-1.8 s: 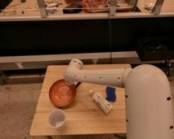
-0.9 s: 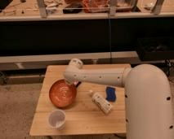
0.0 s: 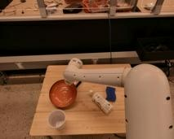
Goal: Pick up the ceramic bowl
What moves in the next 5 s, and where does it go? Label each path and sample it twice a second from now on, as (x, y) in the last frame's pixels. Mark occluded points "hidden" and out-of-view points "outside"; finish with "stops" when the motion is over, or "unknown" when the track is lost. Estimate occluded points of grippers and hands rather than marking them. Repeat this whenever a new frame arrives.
copper-colored ceramic pan: (63, 94) (64, 94) (64, 94) (64, 94) (64, 94) (65, 94) (65, 94) (66, 94) stops

